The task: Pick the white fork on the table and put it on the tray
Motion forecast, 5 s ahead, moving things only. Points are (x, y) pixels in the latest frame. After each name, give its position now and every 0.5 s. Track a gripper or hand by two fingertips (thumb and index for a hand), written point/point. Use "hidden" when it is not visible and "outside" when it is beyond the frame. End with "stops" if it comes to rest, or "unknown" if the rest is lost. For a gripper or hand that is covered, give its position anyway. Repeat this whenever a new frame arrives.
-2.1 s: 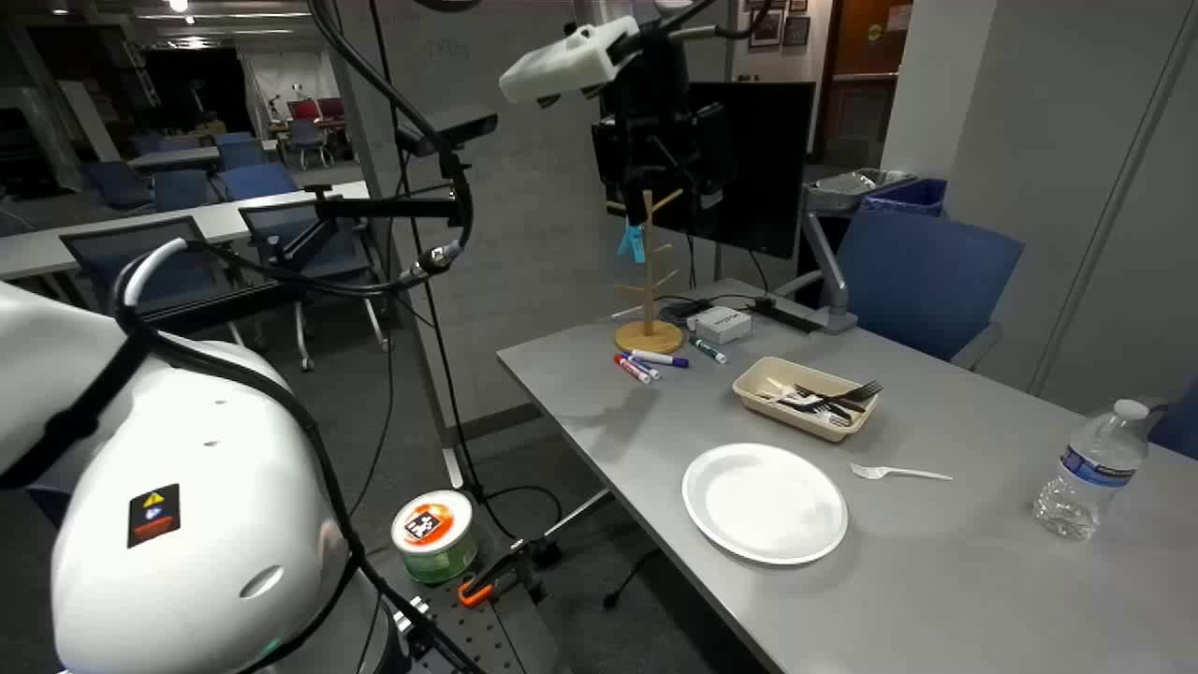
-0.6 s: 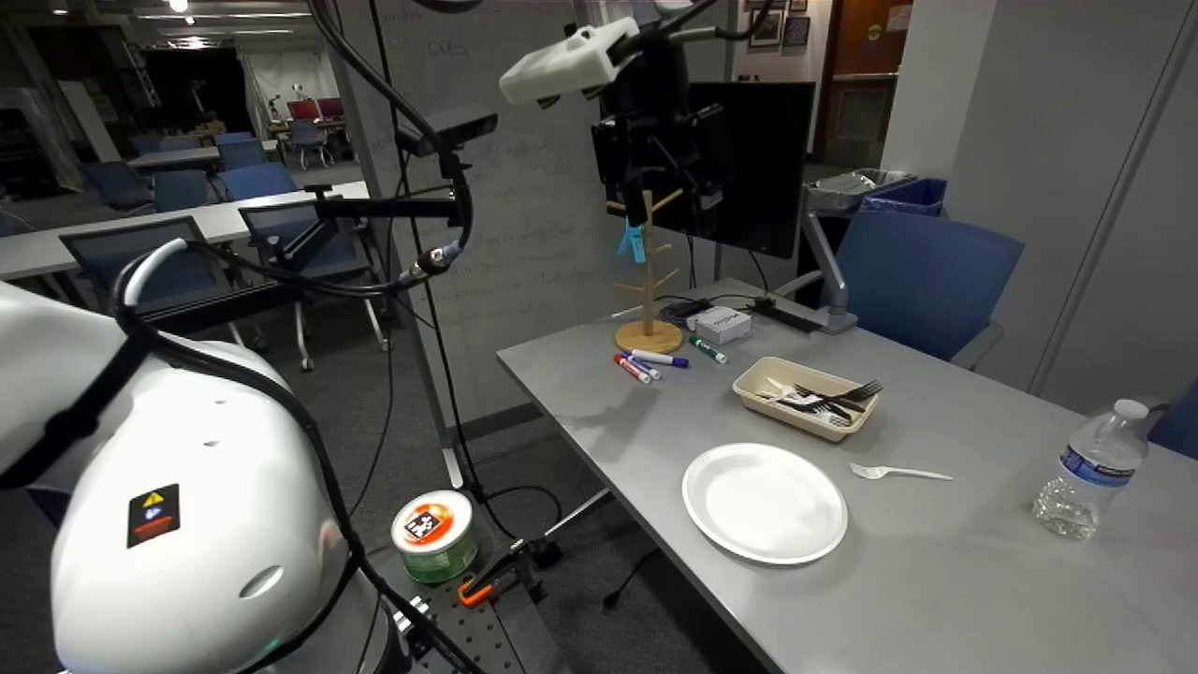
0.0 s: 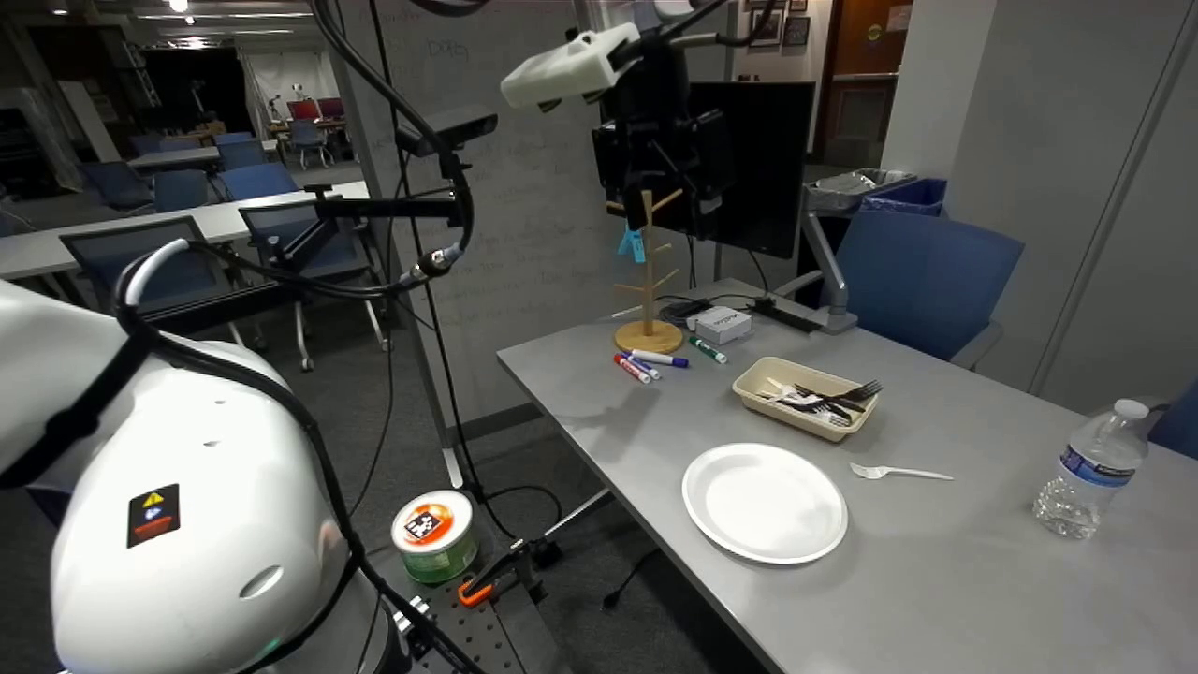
human hand: outside outside outside outside outside outside outside outside (6, 470)/(17, 515) (16, 483)/(26, 524) (34, 505)/(41, 541)
gripper: (703, 237)/(641, 229) (655, 216)/(612, 210) (648, 204)/(613, 199) (660, 209)/(626, 202) (762, 255)/(725, 237) (792, 268)/(754, 246) (813, 311)/(786, 283) (858, 387)/(843, 355) (863, 422)/(858, 388) (872, 448)/(872, 414) (877, 495)/(878, 460)

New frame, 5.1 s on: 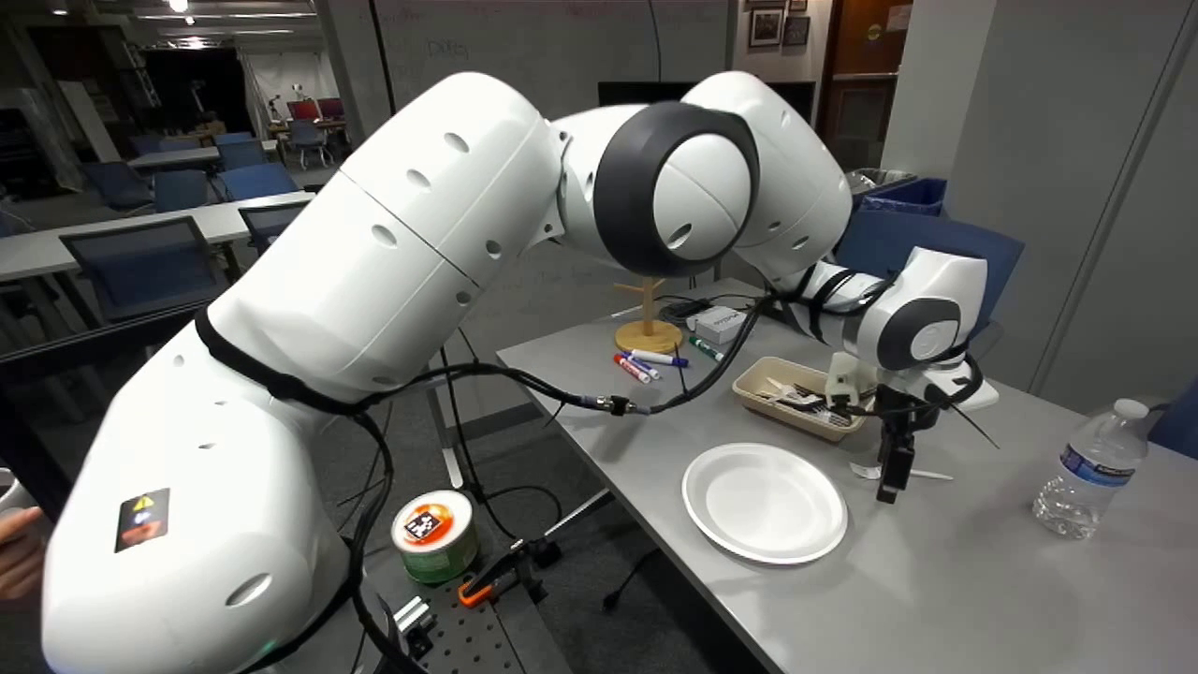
white plastic fork: (898, 472) (898, 472) (898, 472) (898, 472) (898, 468) (898, 468) (898, 468) (901, 462) (905, 454) (909, 443) (908, 374)
human hand: (39, 511)/(45, 545) (27, 509)/(50, 531) (36, 505)/(52, 530) (21, 500)/(49, 522) (8, 502)/(47, 520) (34, 502)/(50, 527) (44, 515)/(46, 548) outside outside outside (53, 325)/(63, 374)
gripper: (882, 500)/(883, 465) (904, 481)/(903, 445) (902, 488)/(901, 457) (903, 475)/(902, 465) (908, 465)/(908, 465) (904, 478)/(903, 463) (901, 487)/(900, 457) (900, 482)/(900, 463) (902, 471)/(902, 469) (912, 450)/(911, 448) (914, 376)/(914, 374)

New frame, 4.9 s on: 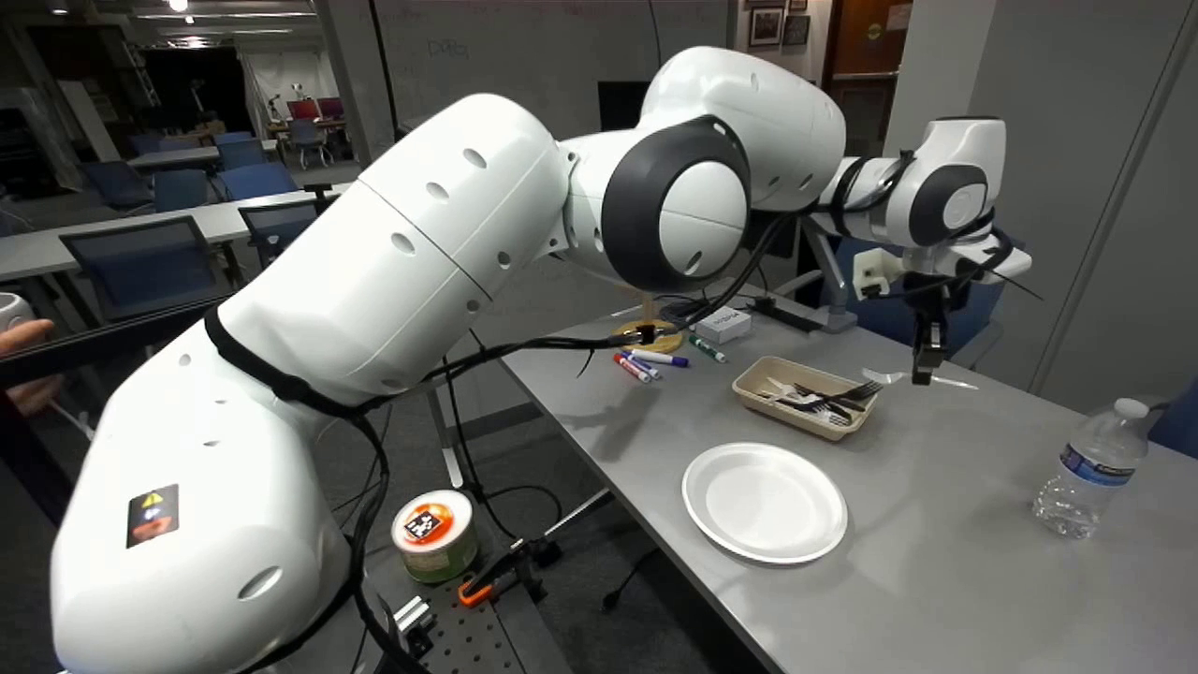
white plastic fork: (917, 378) (847, 347) (824, 364) (805, 385) stops
human hand: (52, 326)/(58, 380) (54, 322)/(95, 336) (37, 319)/(89, 329) (19, 315)/(80, 325) outside outside outside outside outside outside outside
gripper: (920, 386)/(920, 384) (849, 350)/(849, 348) (813, 361)/(813, 359) (810, 372)/(807, 361) (818, 361)/(810, 338) (830, 362)/(820, 338) (824, 387)/(811, 364) (832, 379)/(815, 350) (809, 369)/(791, 333) (784, 368)/(764, 328) (775, 374)/(756, 333)

